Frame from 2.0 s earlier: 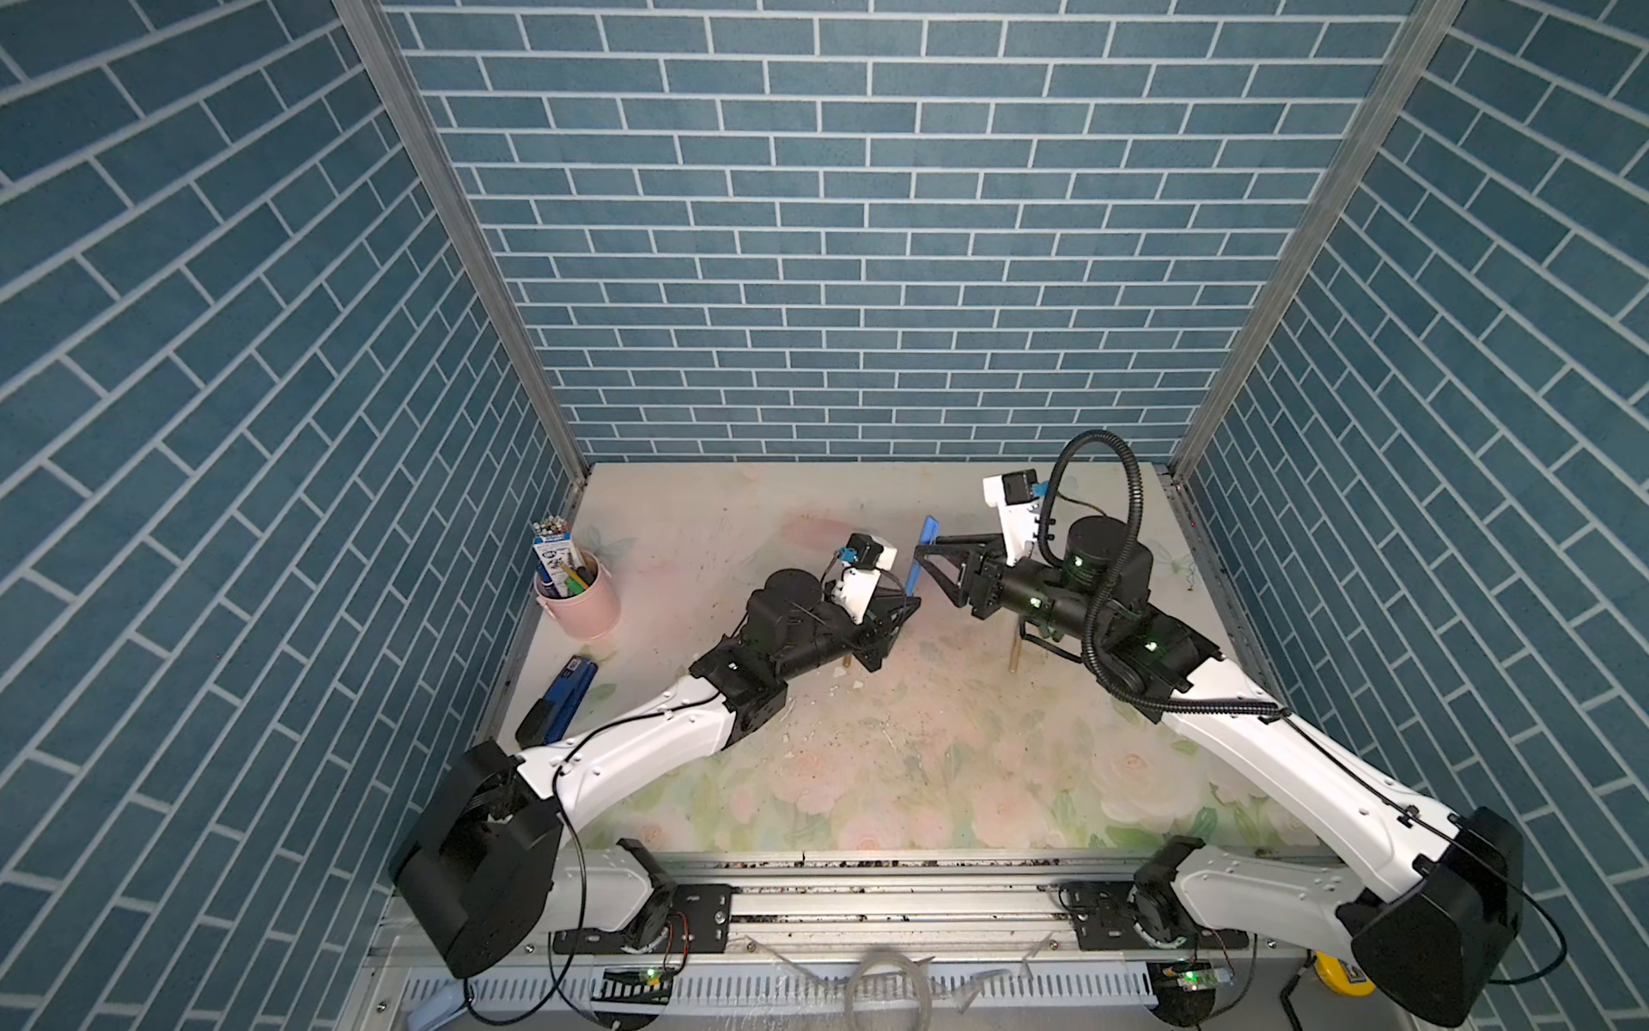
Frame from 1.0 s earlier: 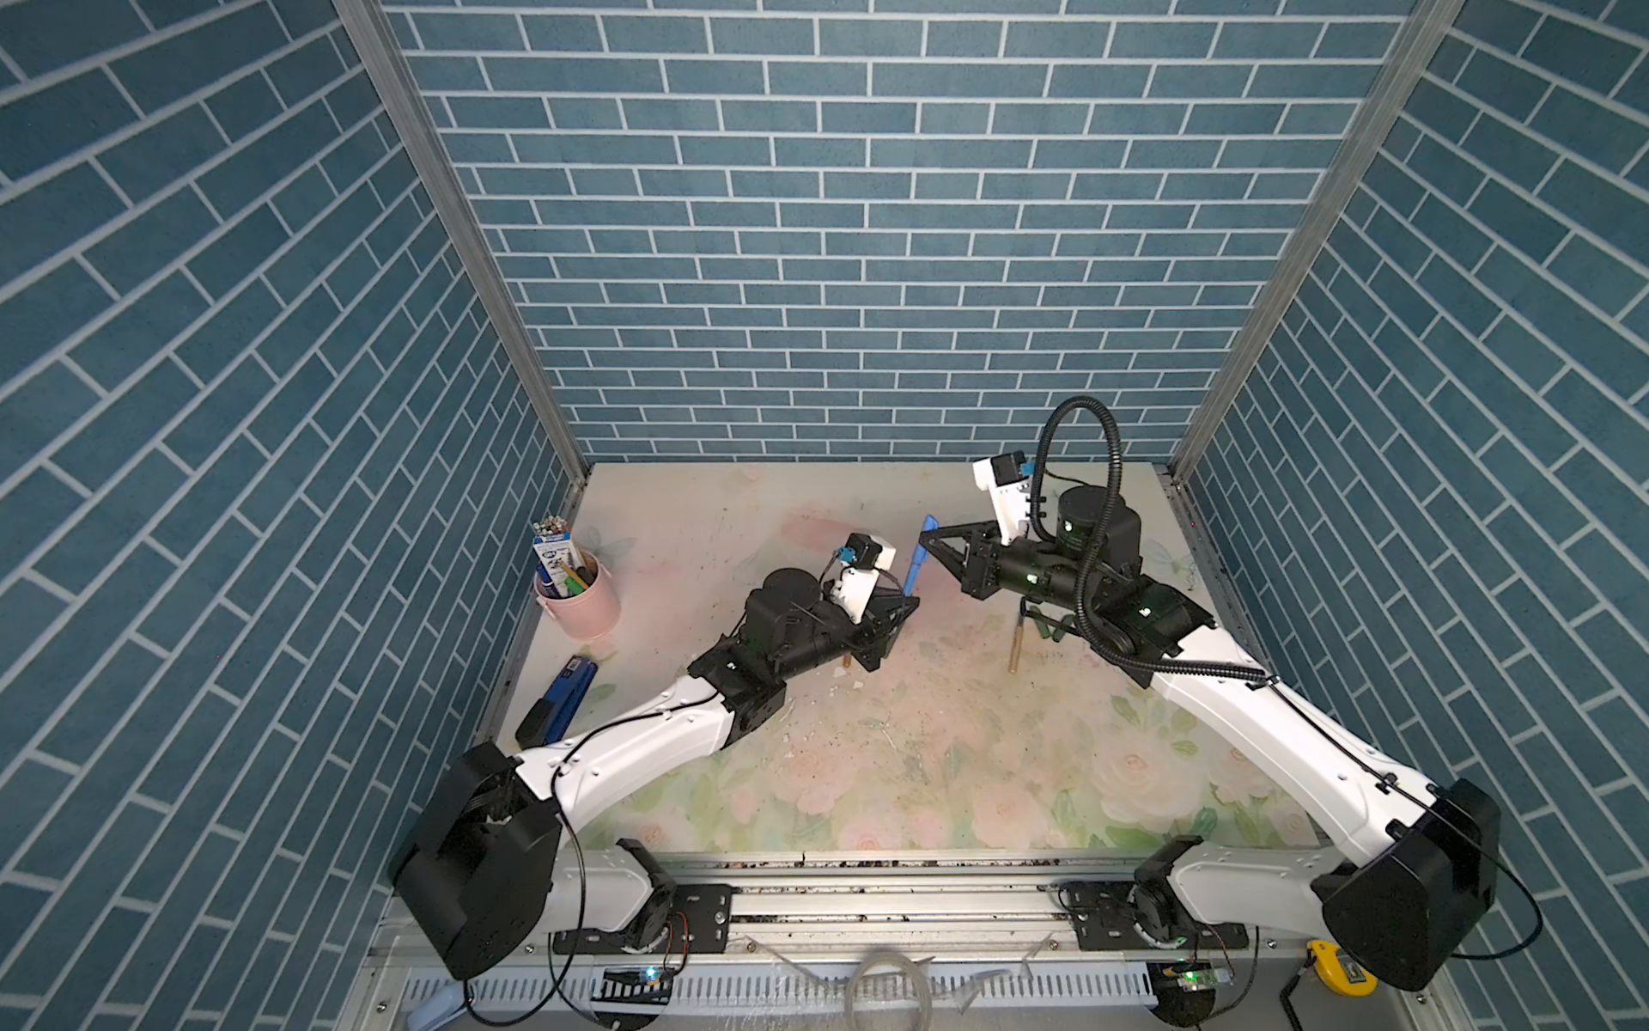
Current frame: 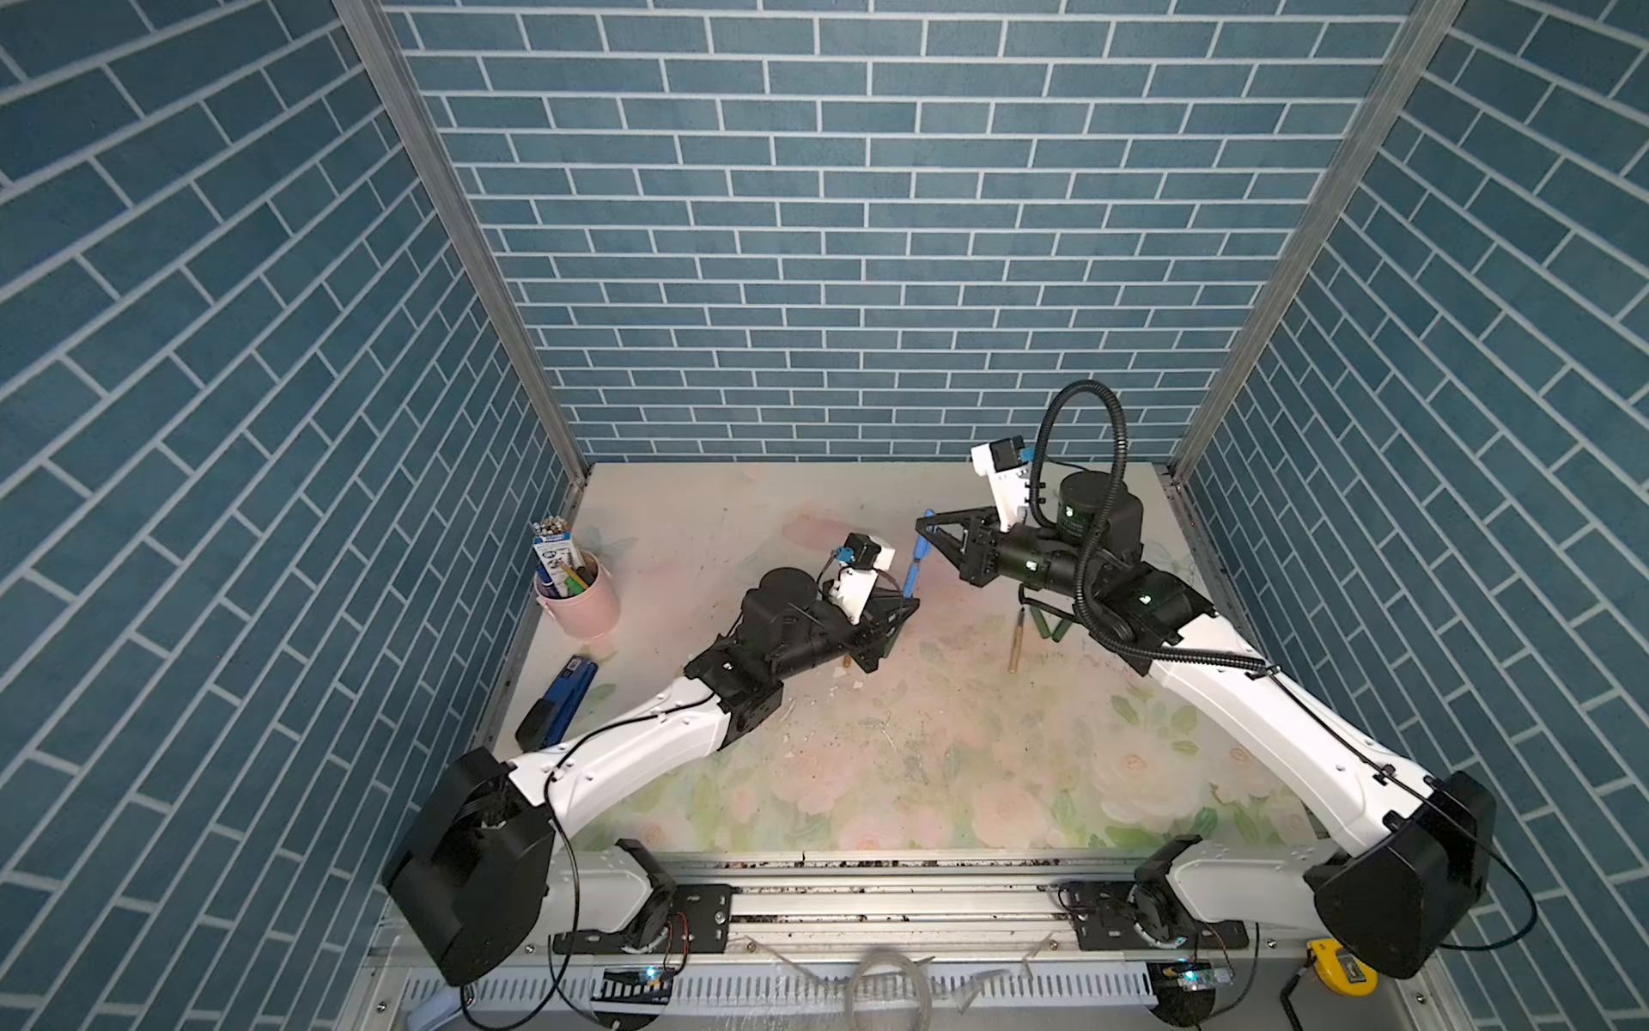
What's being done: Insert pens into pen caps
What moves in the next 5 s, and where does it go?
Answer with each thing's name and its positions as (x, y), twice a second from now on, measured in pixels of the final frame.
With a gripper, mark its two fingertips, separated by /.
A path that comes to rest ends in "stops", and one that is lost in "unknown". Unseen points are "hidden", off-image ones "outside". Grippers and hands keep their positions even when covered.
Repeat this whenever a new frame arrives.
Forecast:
blue pen: (915, 567) (910, 564) (913, 536) (919, 529) (924, 522) (917, 518) (910, 514) (905, 511) (908, 513) (937, 505) (974, 550)
blue pen cap: (922, 536) (915, 536) (920, 505) (927, 496) (931, 489) (922, 486) (914, 482) (908, 480) (912, 482) (946, 471) hidden
robot's left gripper: (913, 599)/(918, 604) (908, 595)/(914, 599) (910, 563)/(916, 567) (921, 541)/(927, 546) (922, 550)/(927, 554) (920, 553)/(926, 557) (914, 559)/(919, 563) (908, 549)/(913, 553) (912, 552)/(916, 556) (860, 538)/(908, 561) (800, 526)/(858, 535)
robot's right gripper: (918, 524)/(922, 522) (910, 526)/(914, 524) (912, 502)/(915, 500) (924, 484)/(927, 482) (912, 505)/(921, 501) (926, 530)/(944, 517) (902, 540)/(909, 536) (892, 528)/(896, 525) (888, 526)/(892, 524) (906, 499)/(910, 498) (964, 552)/(968, 554)

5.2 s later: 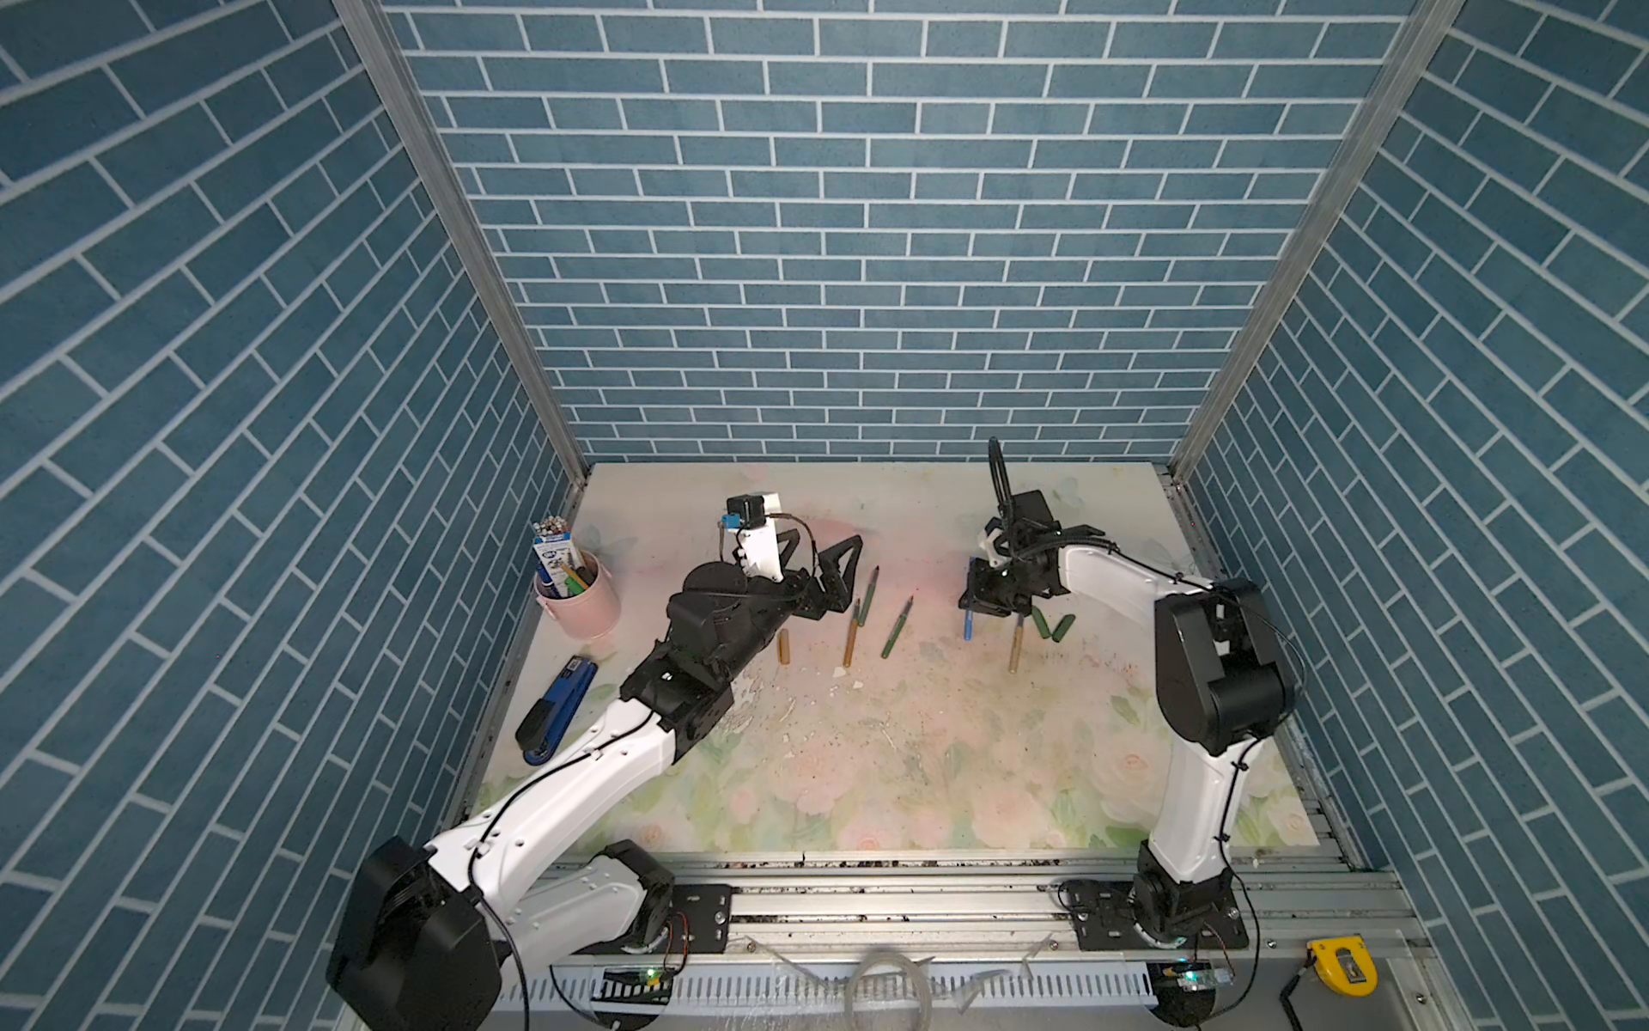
robot's left gripper: (800, 533)/(859, 541) (804, 536)/(862, 543) (799, 535)/(858, 541) (793, 536)/(852, 541) (778, 532)/(840, 533) (749, 534)/(804, 524) (744, 653)/(767, 650) (762, 650)/(790, 648) stops
robot's right gripper: (961, 604)/(966, 605) (966, 605)/(970, 606) (967, 607)/(974, 608) (963, 607)/(972, 609) (964, 594)/(977, 597) (1018, 635)/(1031, 637) (1013, 622)/(1027, 624) stops

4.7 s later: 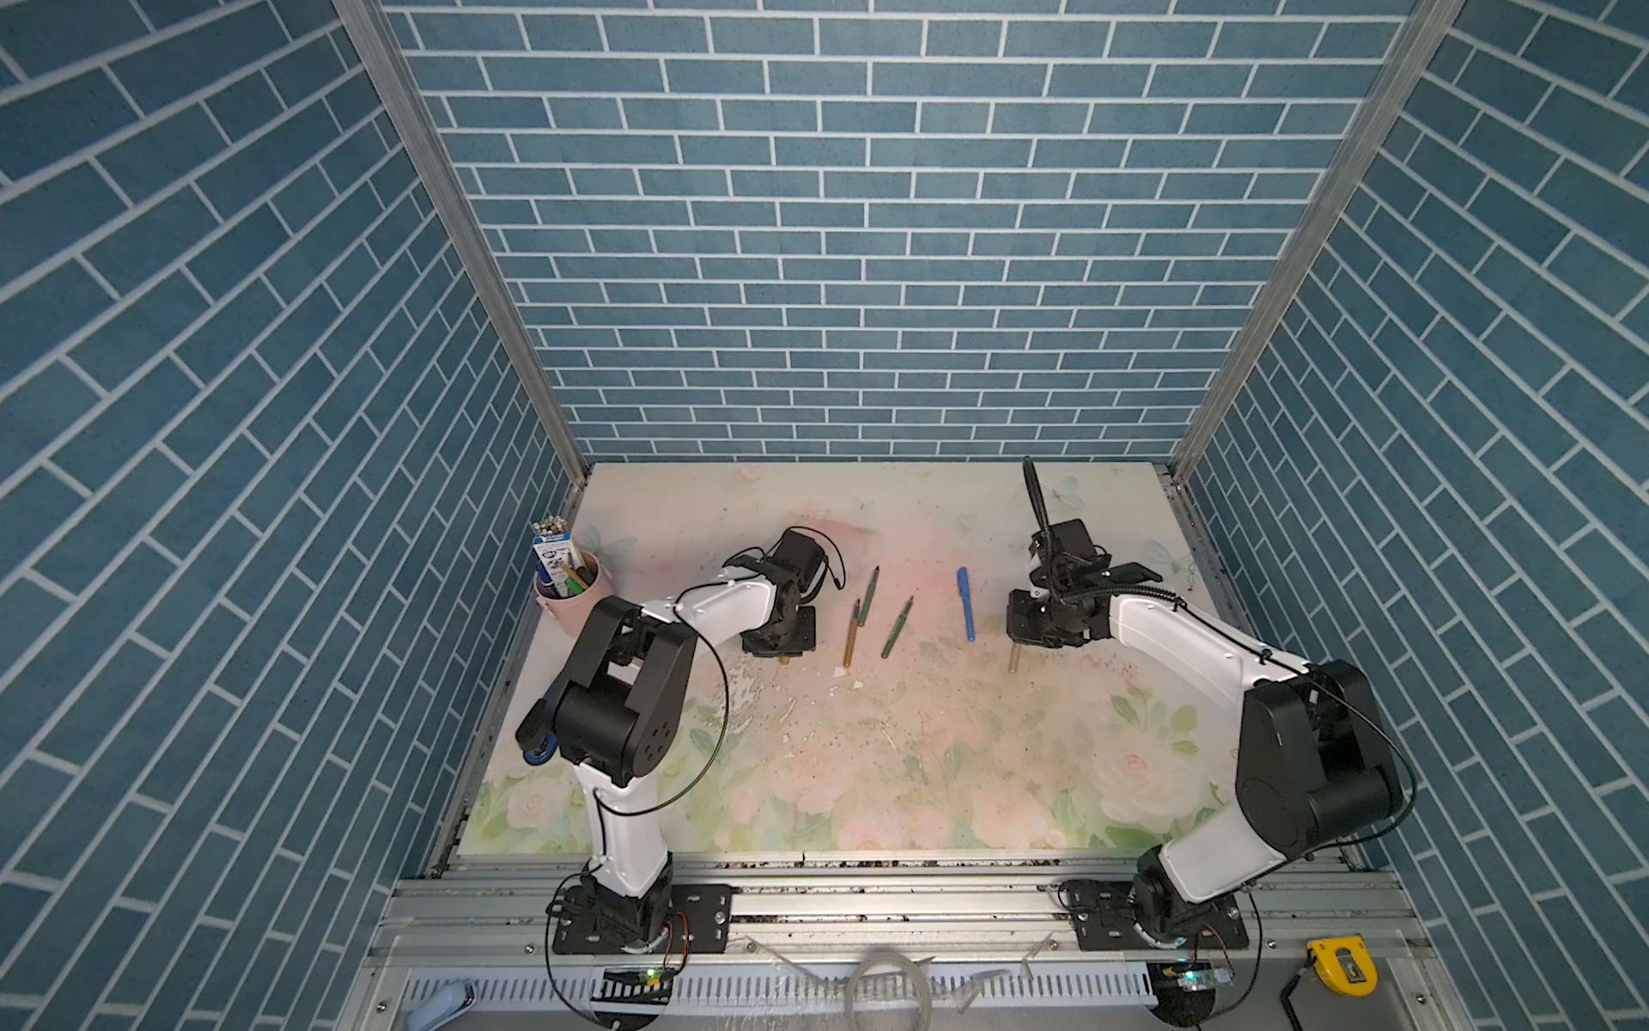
tan pen: (1015, 639) (1015, 639) (1015, 639) (1015, 639) (1015, 639) (1015, 639) (1012, 639) (999, 636) stops
tan pen cap: (783, 647) (783, 647) hidden hidden hidden hidden (925, 655) stops
robot's left gripper: (780, 649)/(792, 648) (774, 648)/(791, 648) (776, 652)/(787, 652) (800, 639)/(813, 641) (907, 646)/(920, 650) (918, 654)/(934, 659) (912, 624)/(949, 634) (882, 593)/(923, 603) (879, 604)/(919, 614) stops

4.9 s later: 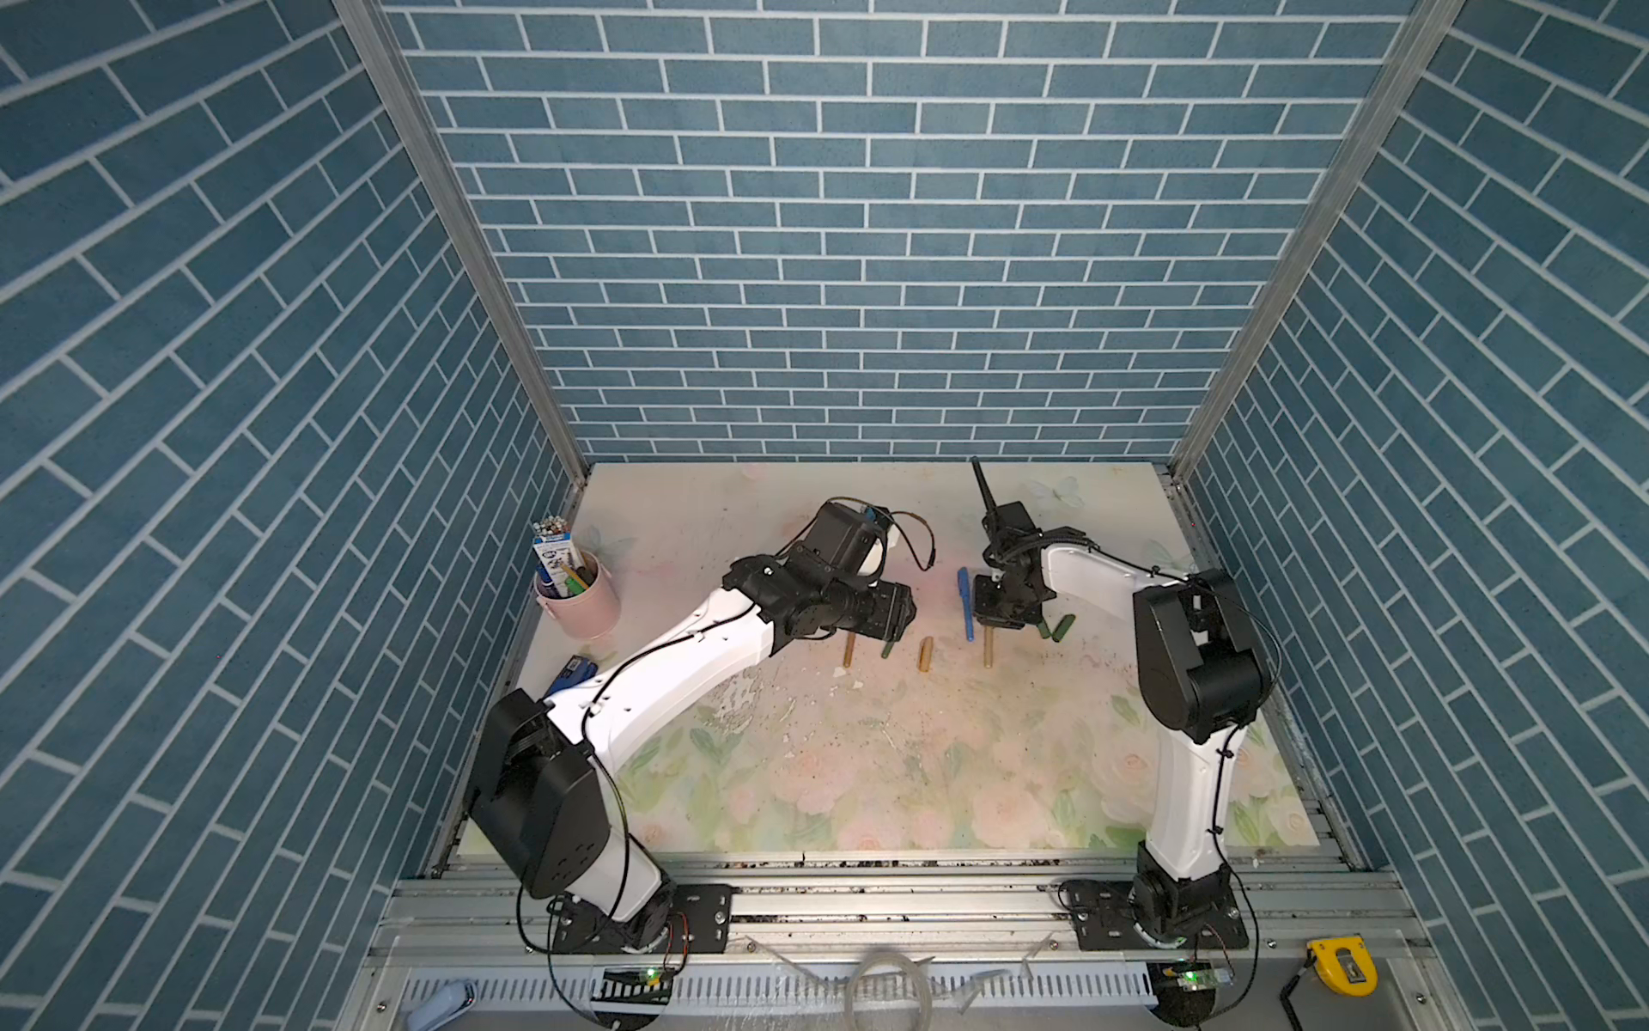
tan pen: (987, 634) (989, 643) (987, 626) (972, 601) (937, 569) (912, 557) (904, 554) (884, 546) (850, 518) stops
robot's left gripper: (875, 603)/(914, 613) (870, 598)/(909, 607) (853, 573)/(891, 581) (871, 567)/(904, 579) (908, 603)/(932, 610) (910, 591)/(925, 594) (909, 582)/(914, 583) (887, 571)/(892, 573) (851, 547)/(858, 550) stops
robot's right gripper: (982, 622)/(991, 623) (985, 626)/(990, 627) (983, 611)/(988, 612) (972, 582)/(977, 583) (931, 552)/(936, 553) (906, 549)/(910, 549) (901, 547)/(905, 547) (913, 548)/(929, 549) (962, 581)/(1008, 592) (936, 649)/(956, 652) (922, 643)/(940, 646)

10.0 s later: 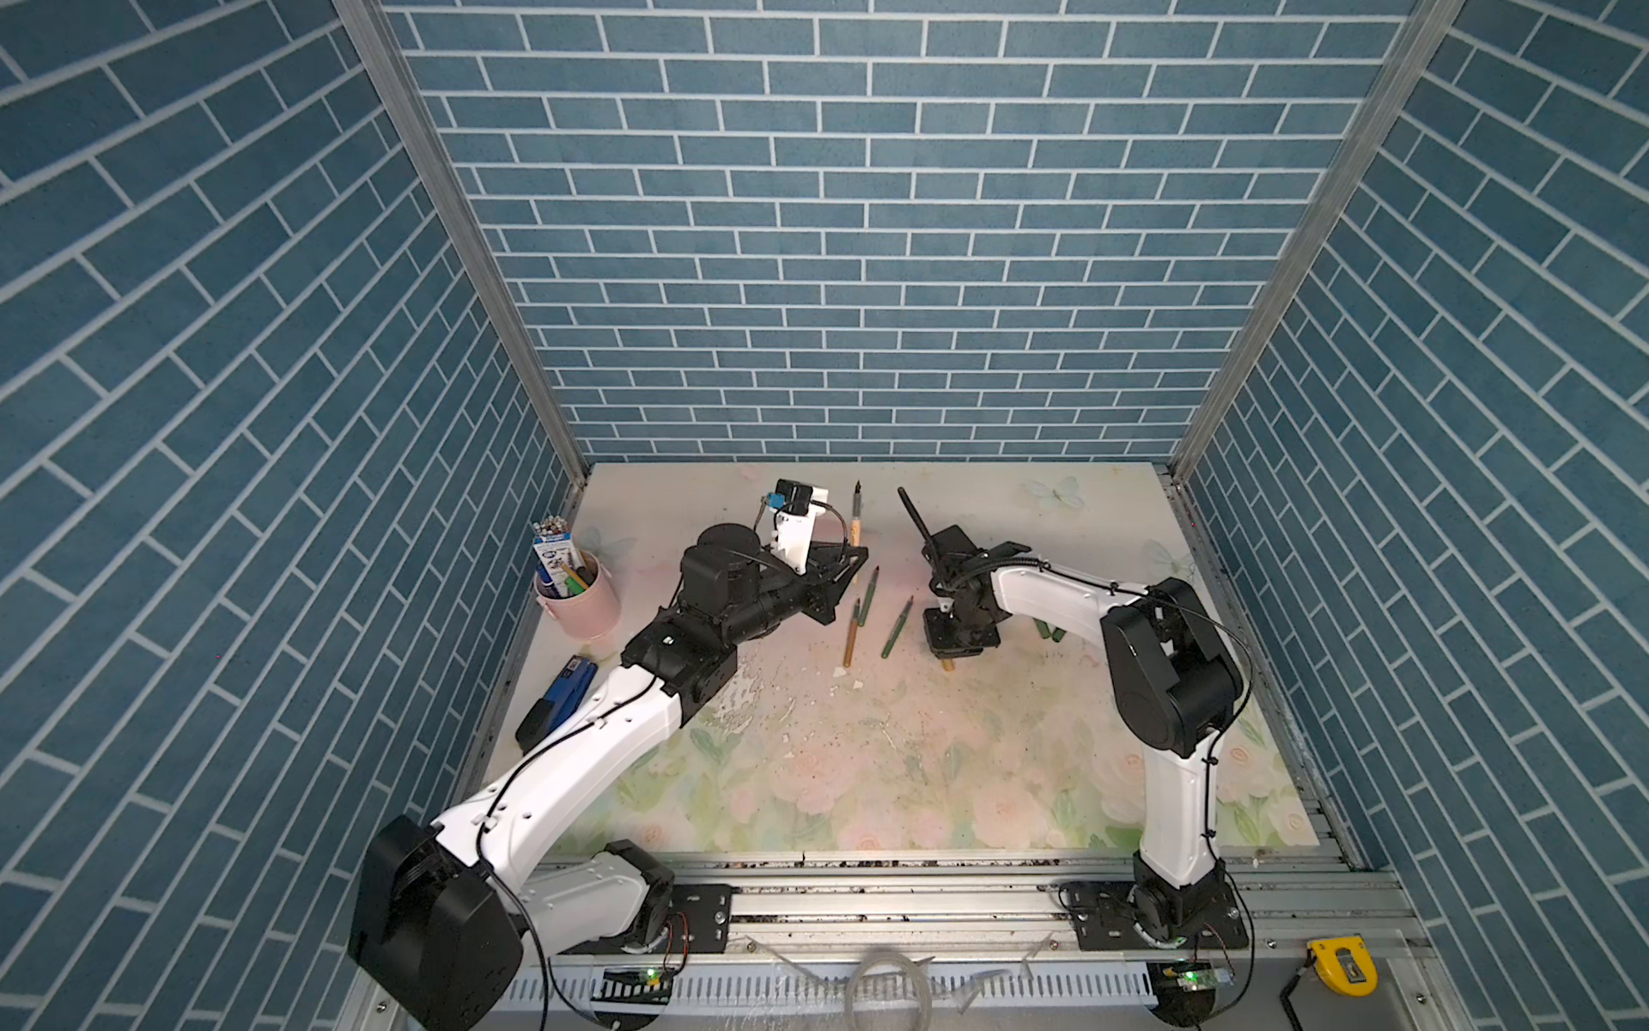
tan pen: (856, 518) (858, 523) (885, 547) (902, 562) stops
tan pen cap: (948, 657) hidden (951, 530) (929, 497) (925, 495) (922, 497) (915, 502) (911, 506) (908, 507) (910, 510) (906, 523)
robot's left gripper: (860, 550)/(866, 553) (863, 551)/(870, 554) (889, 572)/(895, 576) (903, 589)/(909, 593) stops
robot's right gripper: (939, 656)/(947, 655) (936, 624)/(943, 624) (943, 528)/(949, 528) (917, 498)/(923, 496) (916, 497)/(921, 495) (912, 499)/(918, 498) (907, 506)/(912, 504) (901, 507)/(906, 505) (898, 509)/(903, 507) (903, 511)/(908, 510) (902, 526)/(906, 525)

